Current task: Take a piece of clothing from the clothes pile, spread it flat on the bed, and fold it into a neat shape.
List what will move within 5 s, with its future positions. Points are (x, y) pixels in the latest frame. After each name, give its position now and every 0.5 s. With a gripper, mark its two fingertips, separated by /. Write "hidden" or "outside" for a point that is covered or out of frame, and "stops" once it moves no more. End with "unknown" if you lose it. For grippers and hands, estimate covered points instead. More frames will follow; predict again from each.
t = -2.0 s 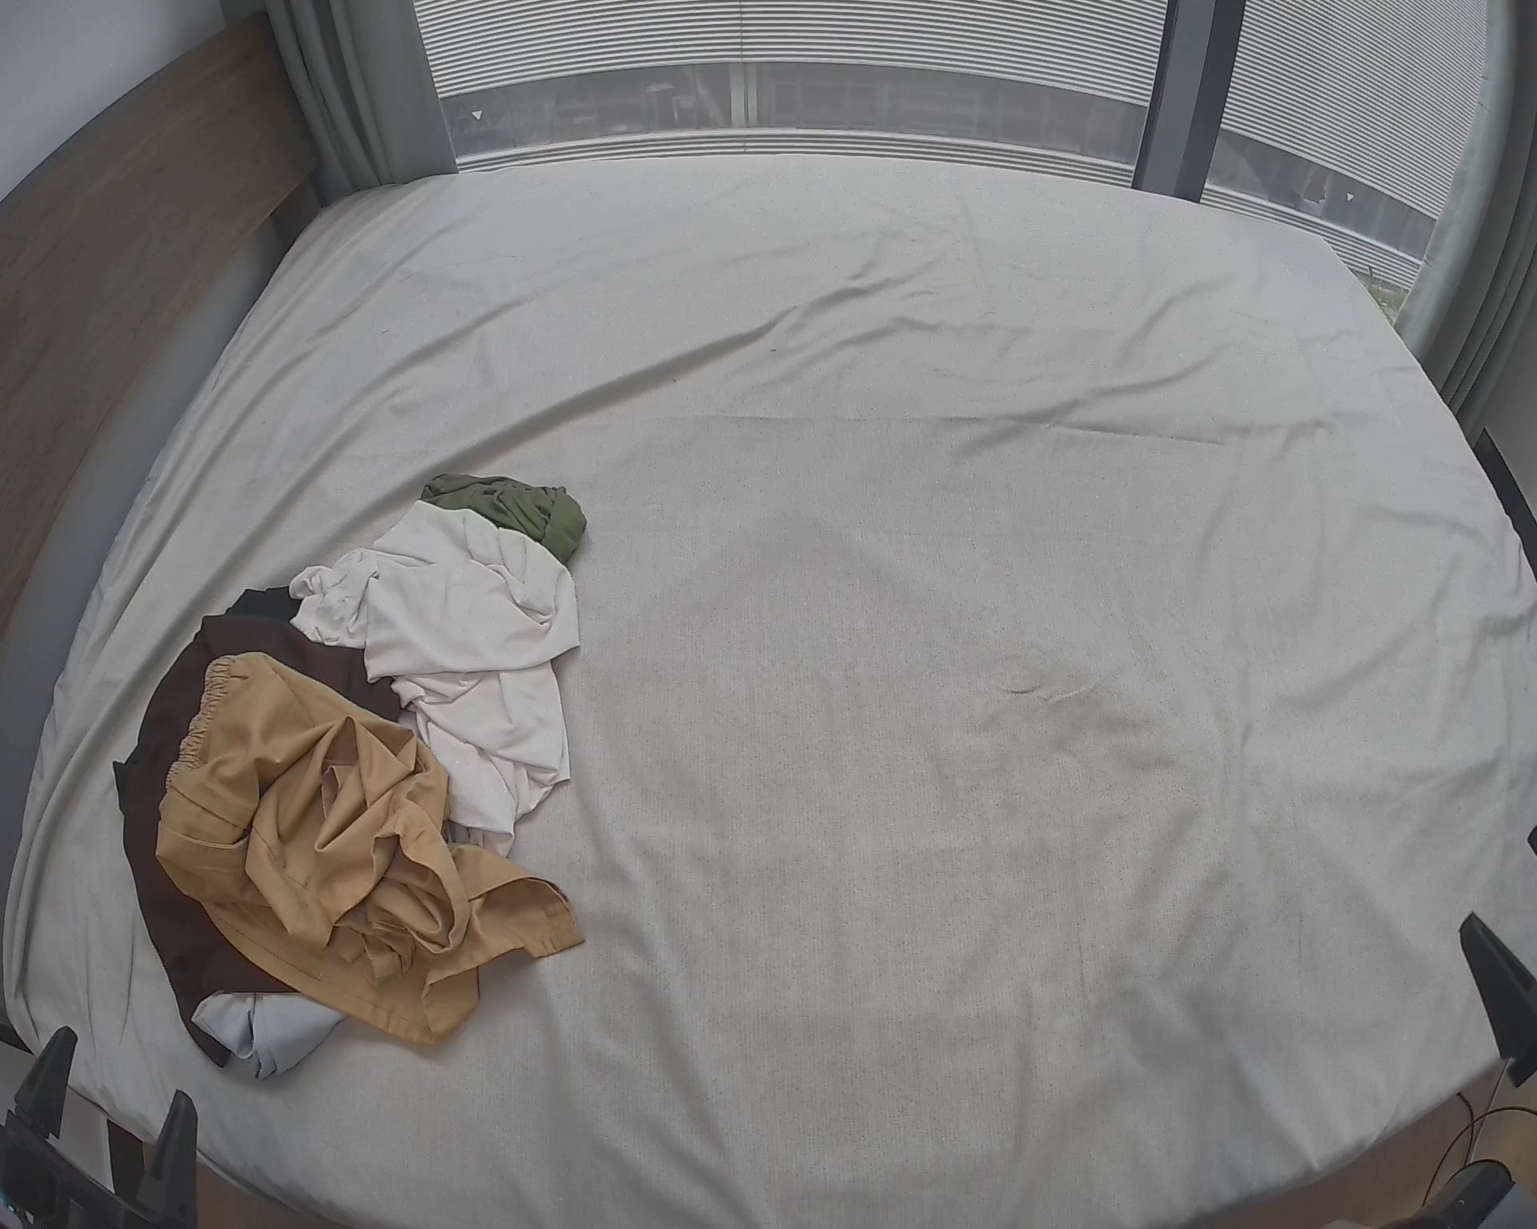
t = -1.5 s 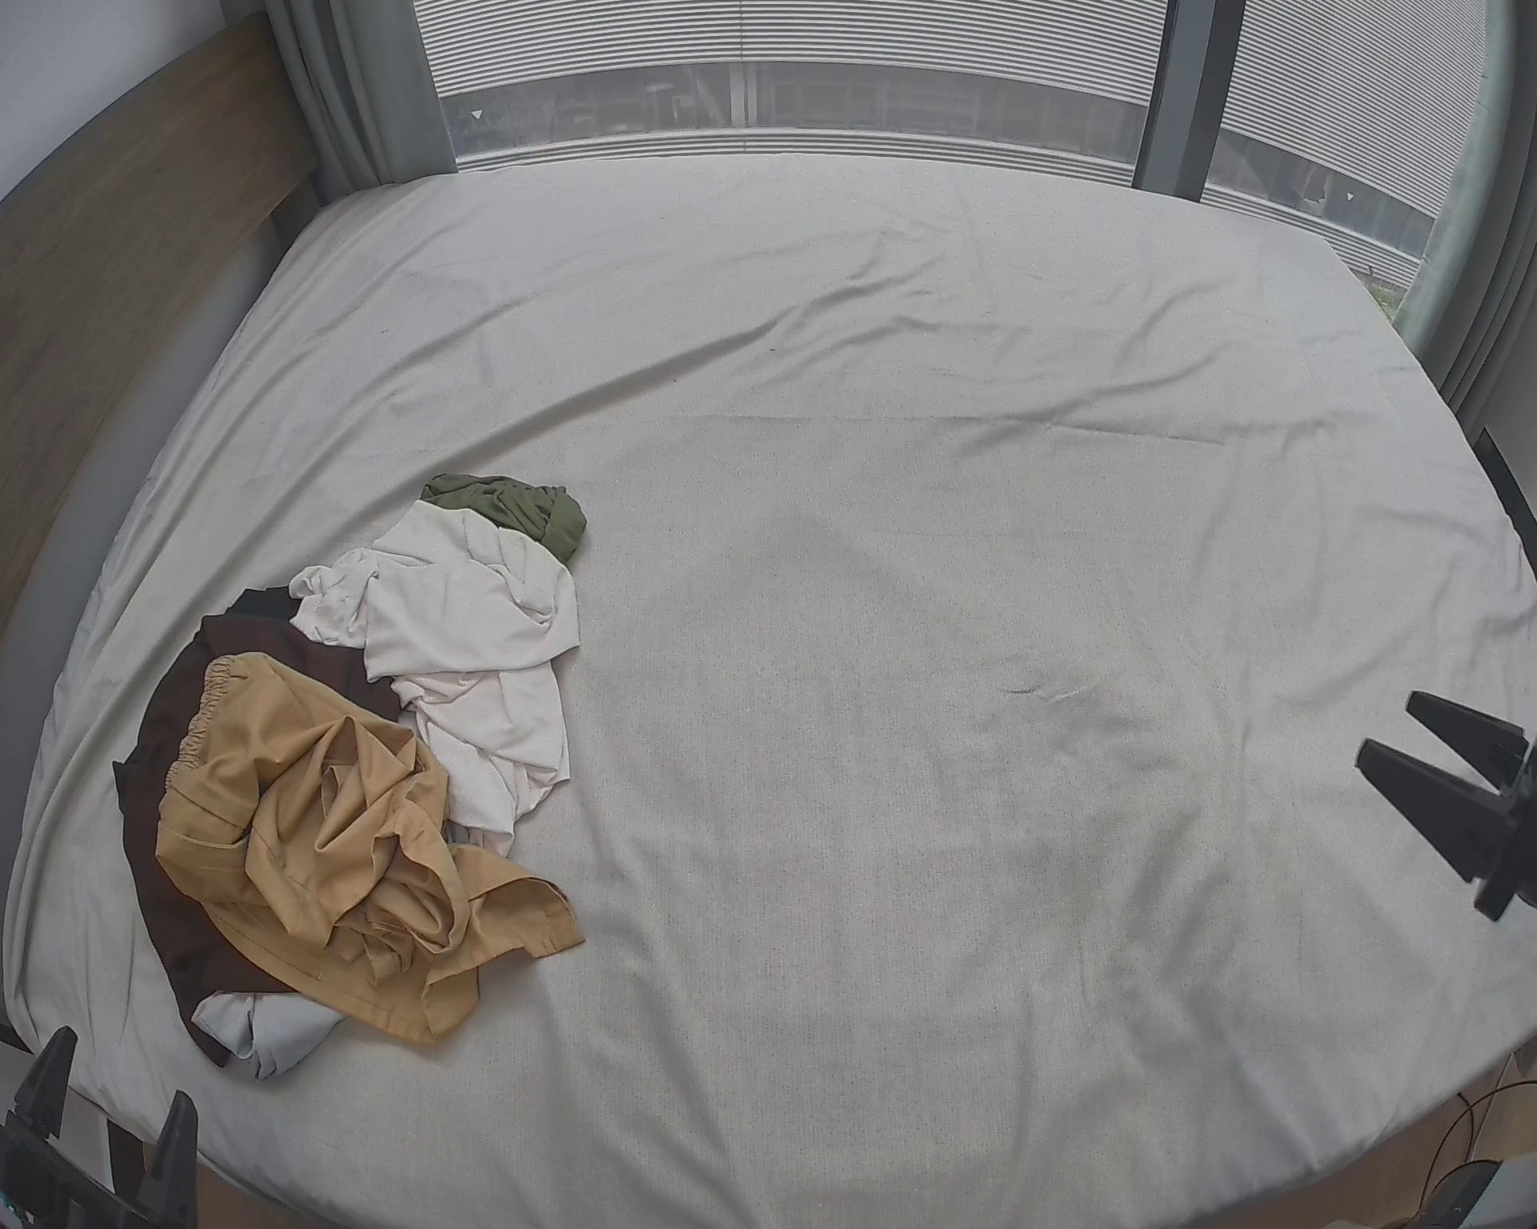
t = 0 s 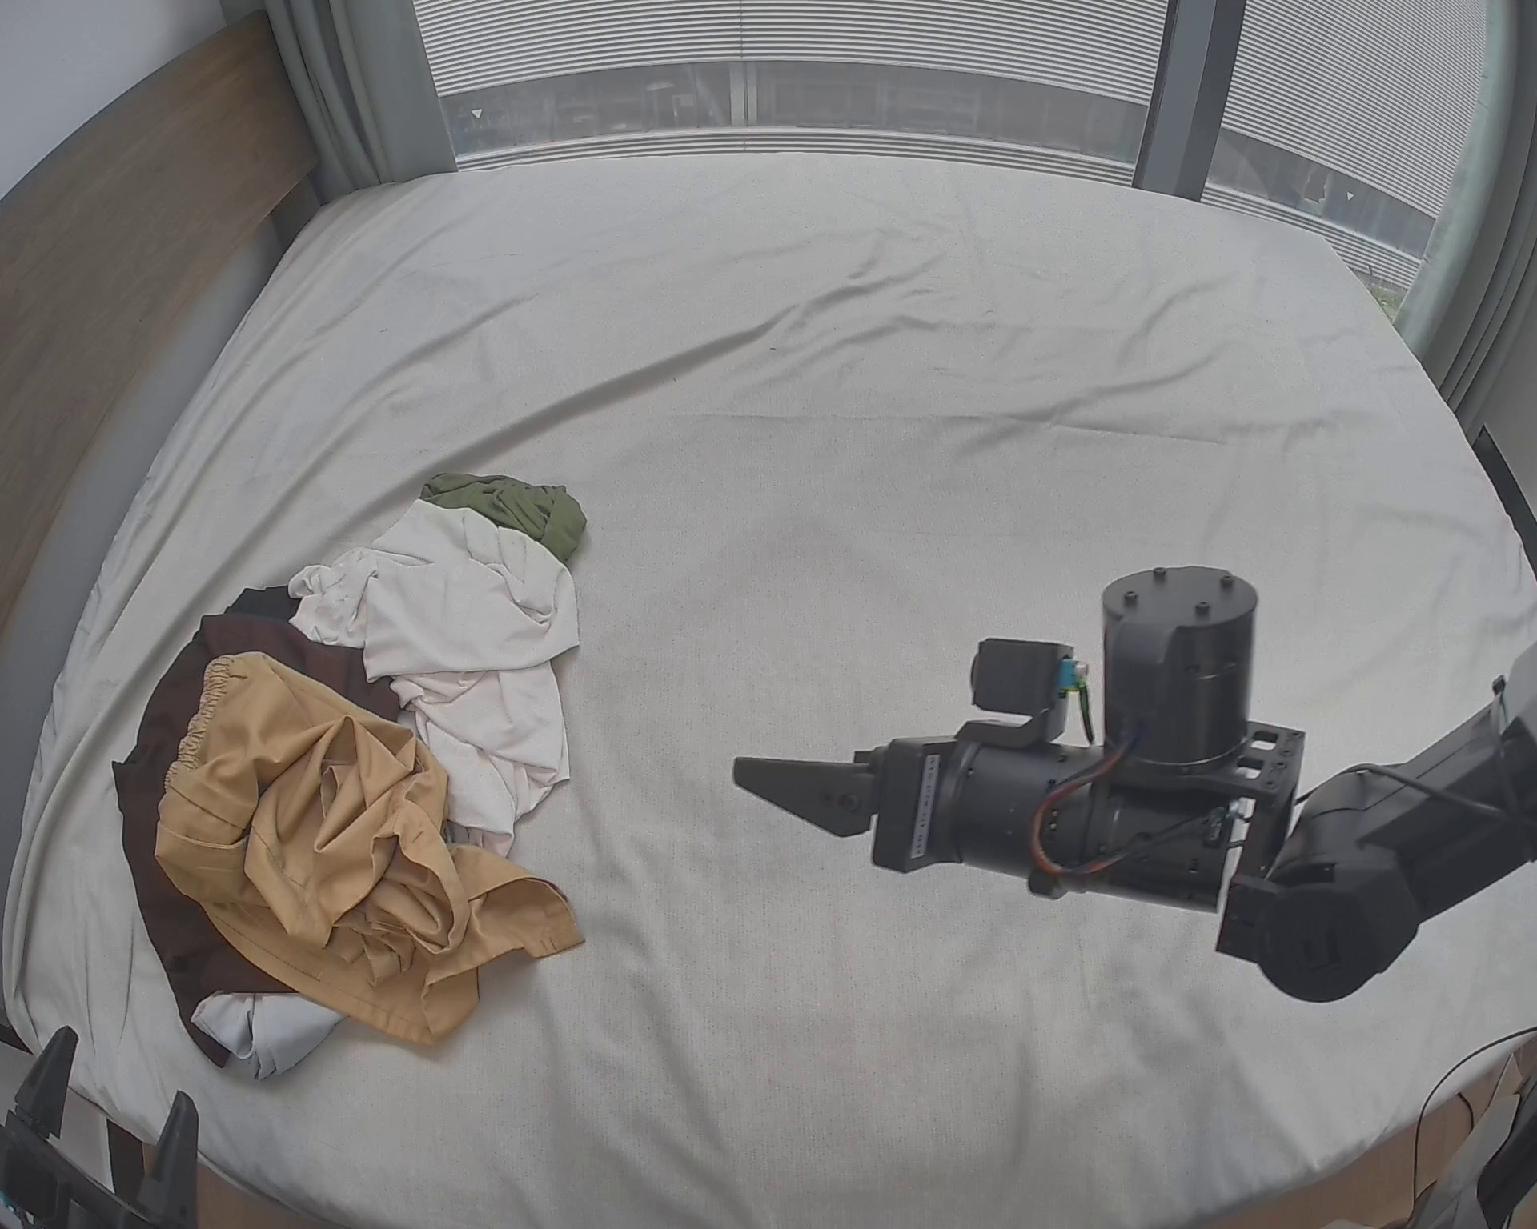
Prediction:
tan drawstring shorts: (341, 850) (341, 850) (341, 850) (341, 850) (341, 850) (341, 849) (343, 846) (369, 842) (446, 846) (521, 858) (596, 871)
robot's right gripper: (728, 766)/(848, 759) (624, 856)/(744, 841) (564, 906)/(681, 887) (522, 929)/(636, 914) (487, 937)/(598, 929) (480, 931)/(571, 929) (544, 923)/(552, 923) (623, 926)/(631, 926) (728, 889)/(737, 890) (823, 867)/(832, 867) (892, 882)/(899, 883)

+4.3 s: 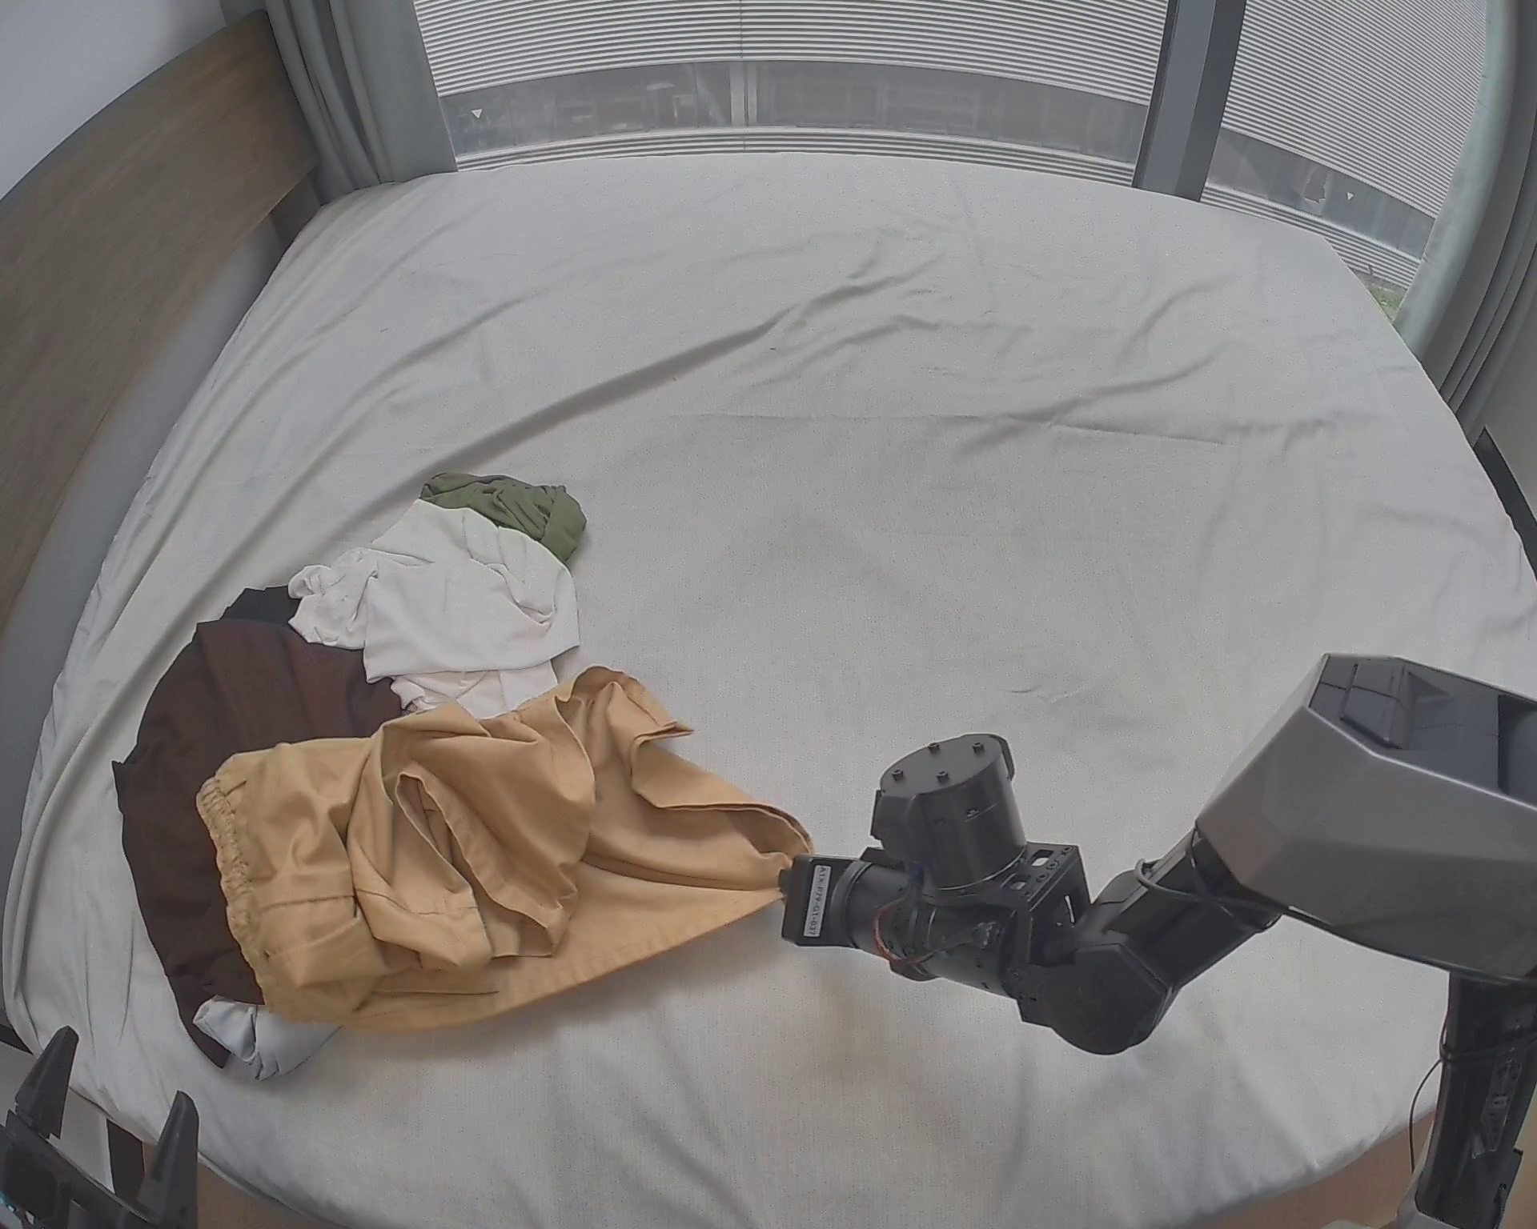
tan drawstring shorts: (488, 852) (572, 867) (632, 878) (716, 900) (800, 939) (812, 948) stops
robot's left gripper: (73, 1029)/(182, 1095) (73, 1029)/(182, 1095) (73, 1029)/(182, 1095) (73, 1029)/(182, 1095) (73, 1029)/(182, 1095) (74, 1029)/(183, 1096) (12, 972)/(113, 1054) (118, 919)/(137, 1032) (272, 807)/(305, 878) (395, 931)/(452, 973) (445, 986)/(507, 1015)
robot's right gripper: (793, 871)/(801, 872) (867, 874)/(875, 875) (935, 897)/(942, 897) (1024, 918)/(1031, 919) (1102, 995)/(1109, 995) (1065, 990)/(1131, 986) (1114, 860)/(1201, 858) (1001, 753)/(1063, 728) (971, 716)/(1015, 690) (956, 721)/(1010, 704) (951, 730)/(1009, 715)

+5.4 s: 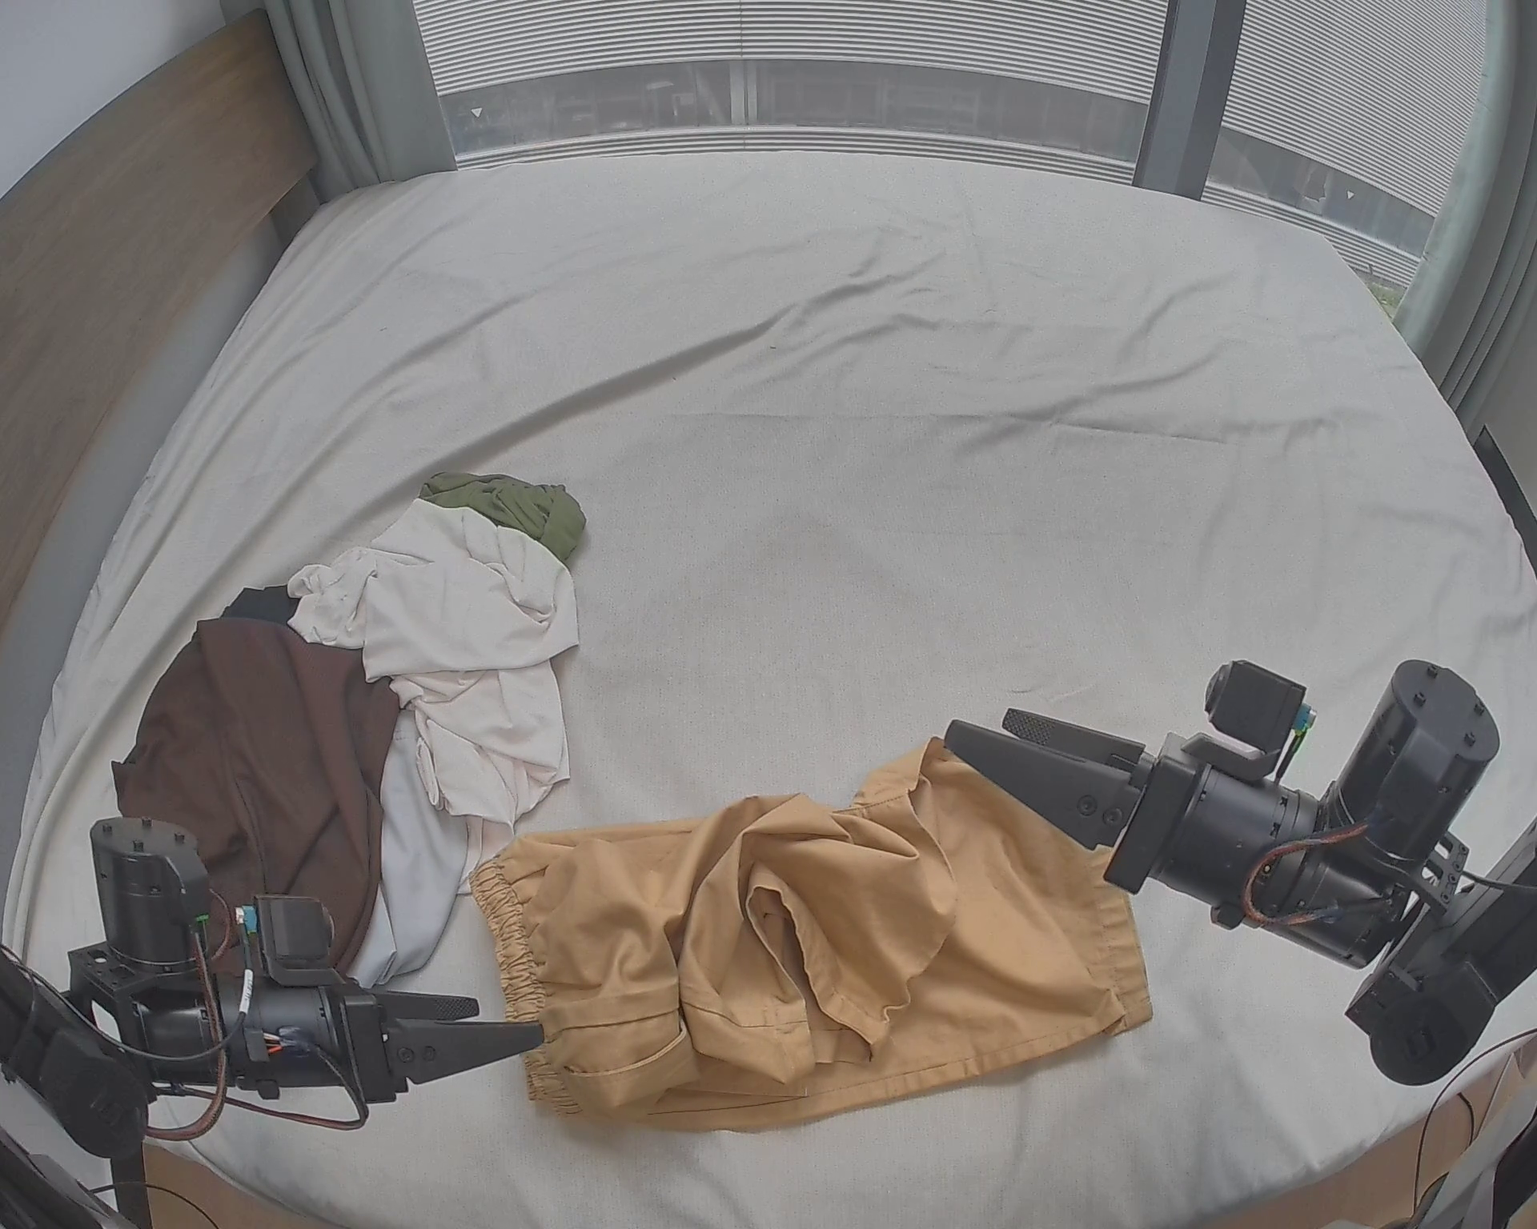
robot's left gripper: (477, 1004)/(538, 1033) (503, 1033)/(569, 1057) (523, 1037)/(589, 1057) (582, 1044)/(642, 1043) (615, 1023)/(663, 1020) (619, 1028)/(692, 1052) (625, 1042)/(692, 1063) (601, 970)/(605, 970) (558, 885)/(562, 885) (542, 874)/(545, 874) (544, 880)/(548, 880)
robot's right gripper: (956, 727)/(1013, 713) (961, 723)/(1018, 710) (965, 718)/(1021, 706) (969, 712)/(1025, 702) (971, 708)/(1027, 699) (973, 706)/(1028, 697) (973, 706)/(1028, 697) (960, 721)/(1017, 709) (796, 864)/(879, 838) (715, 917)/(805, 891) (719, 920)/(807, 895)

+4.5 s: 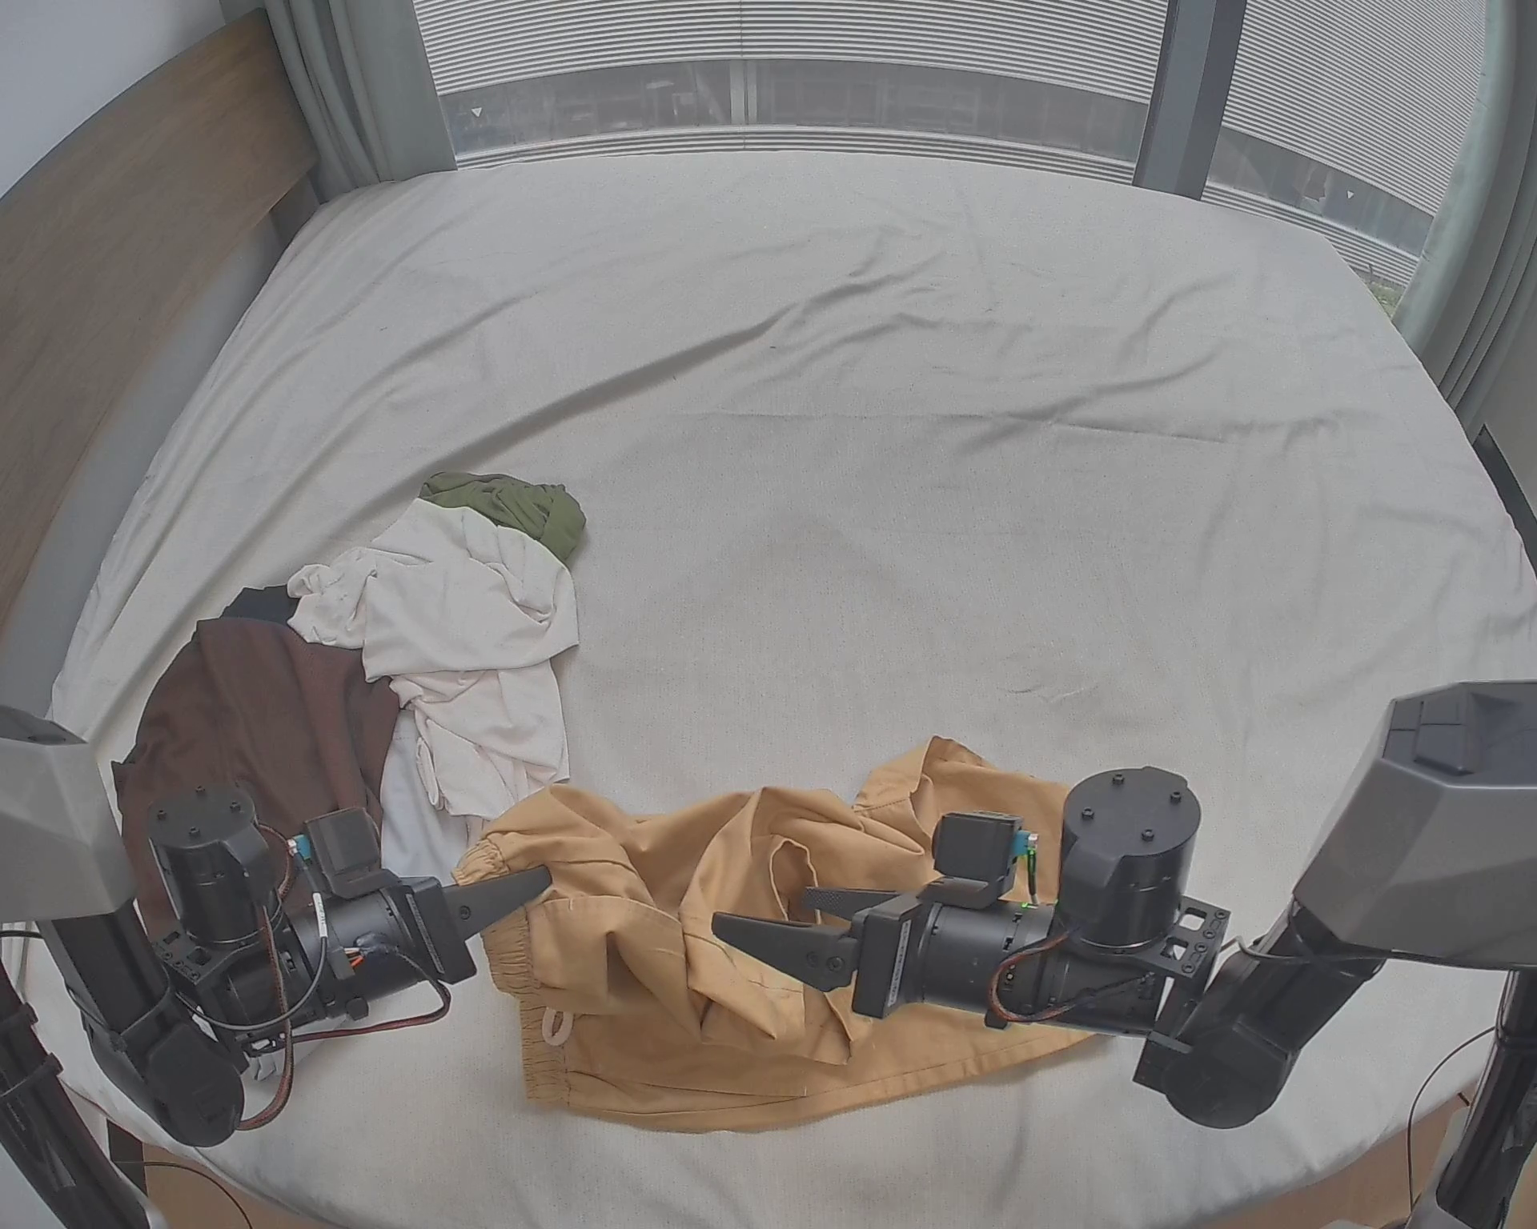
robot's left gripper: (542, 874)/(545, 874) (544, 880)/(548, 880) (544, 879)/(548, 879) (541, 855)/(544, 854) (544, 844)/(548, 844) (553, 855)/(558, 855) (553, 855)/(558, 855) (552, 854)/(556, 854) (552, 852)/(556, 852) (551, 849)/(556, 849) (549, 833)/(553, 833)
robot's right gripper: (715, 917)/(805, 891) (719, 920)/(807, 895) (772, 905)/(777, 904) (846, 835)/(849, 834) (973, 770)/(975, 771) (947, 842)/(961, 853) (886, 898)/(930, 916) (870, 933)/(915, 926) (799, 947)/(854, 927) (787, 955)/(825, 939) (875, 847)/(878, 846)

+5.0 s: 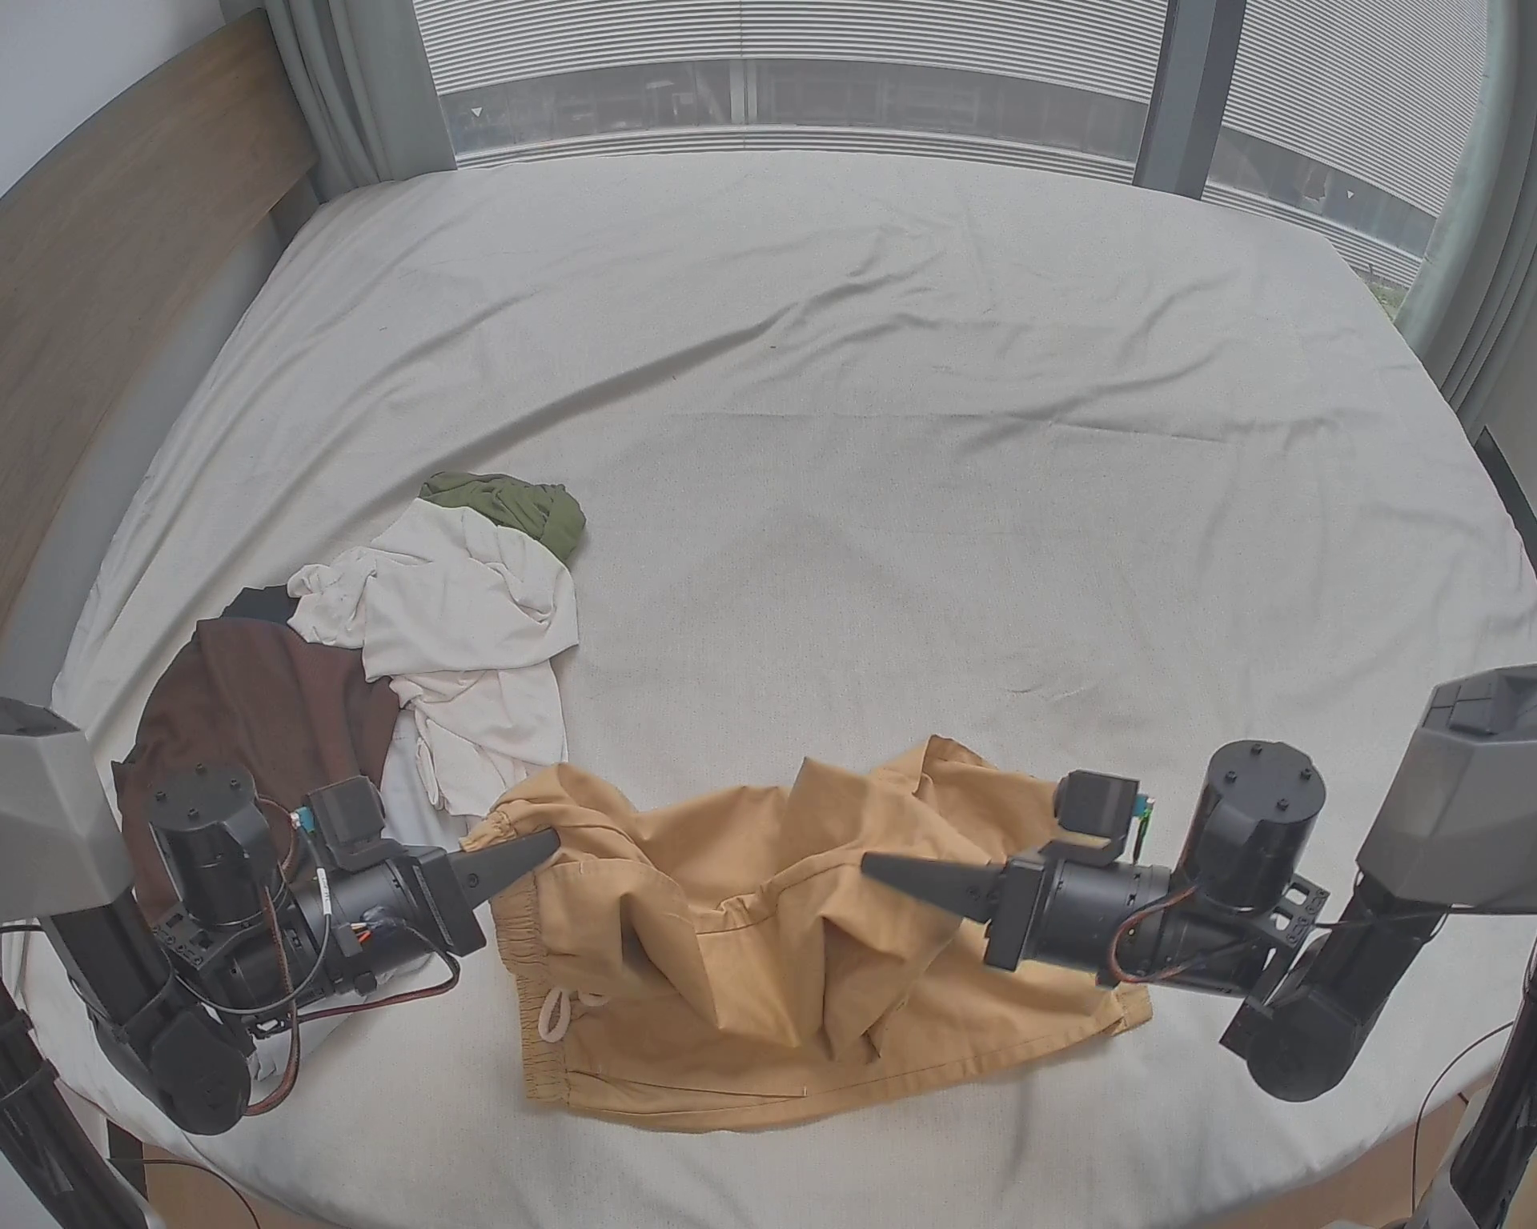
tan drawstring shorts: (807, 936) (801, 912) (797, 883) (806, 846) (819, 821) (822, 814) (824, 811) (826, 809) (825, 810) (820, 806) (816, 801)
robot's left gripper: (549, 833)/(553, 833) (532, 763)/(536, 763) (516, 698)/(520, 697) (473, 618)/(477, 617) (467, 607)/(470, 606) (455, 623)/(459, 622) (455, 635)/(458, 634) (453, 631)/(456, 630) (450, 630)/(454, 629) (447, 618)/(450, 617) (452, 591)/(456, 590)
robot's right gripper: (875, 847)/(878, 846) (980, 723)/(982, 724) (1049, 660)/(1050, 661) (1123, 598)/(1124, 600) (1157, 569)/(1157, 571) (1183, 562)/(1183, 564) (1194, 557)/(1194, 559) (1197, 552)/(1197, 554) (1199, 554)/(1198, 556) (1165, 513)/(1165, 515) (1121, 505)/(1122, 507)

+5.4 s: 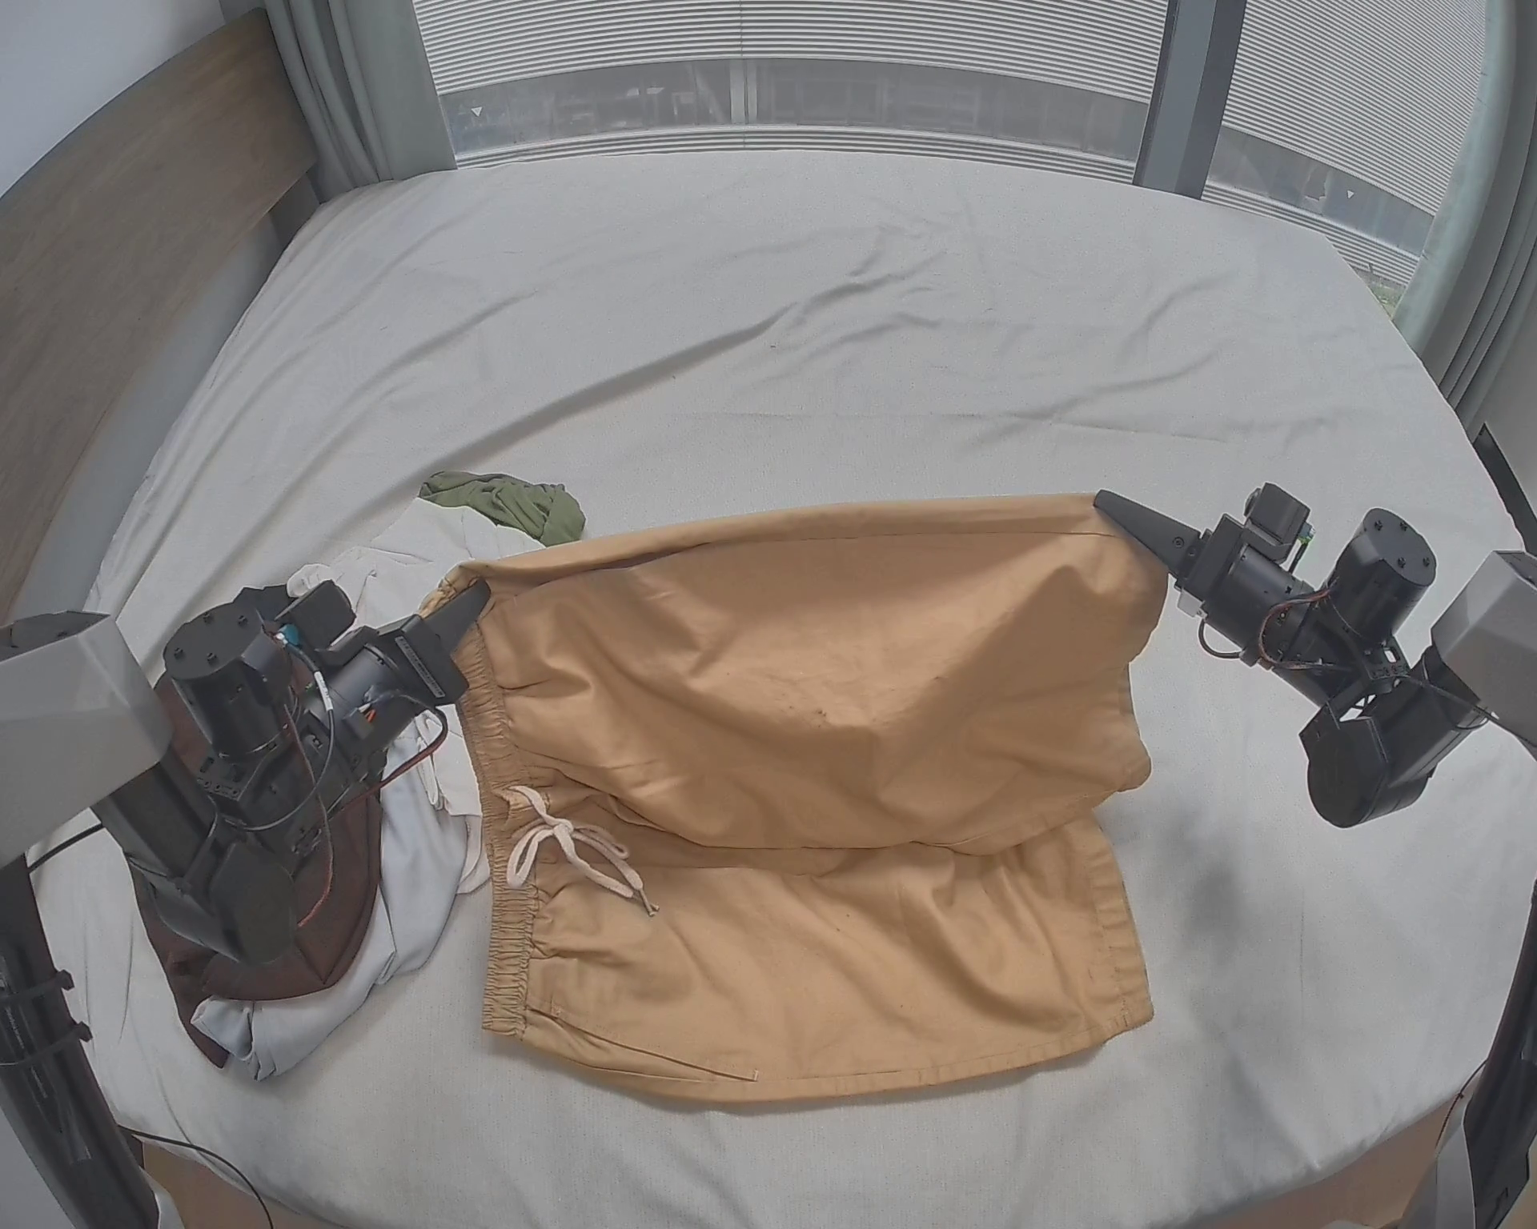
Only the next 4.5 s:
tan drawstring shorts: (812, 797) (809, 797) (799, 813) (790, 826) stops
robot's left gripper: (476, 586)/(480, 584) (485, 575)/(490, 573) (476, 585)/(505, 573) (465, 648)/(541, 621) (446, 779)/(515, 774) (425, 888)/(503, 916) (455, 952)/(533, 976) (471, 982)/(553, 1003) (479, 1005)/(557, 1008) (494, 1008)/(557, 1006)
robot's right gripper: (1101, 496)/(1102, 498) (1085, 499)/(1086, 500) (1069, 507)/(1075, 519) (1080, 536)/(1097, 569) (1091, 687)/(1125, 689) (1095, 778)/(1137, 760) stops

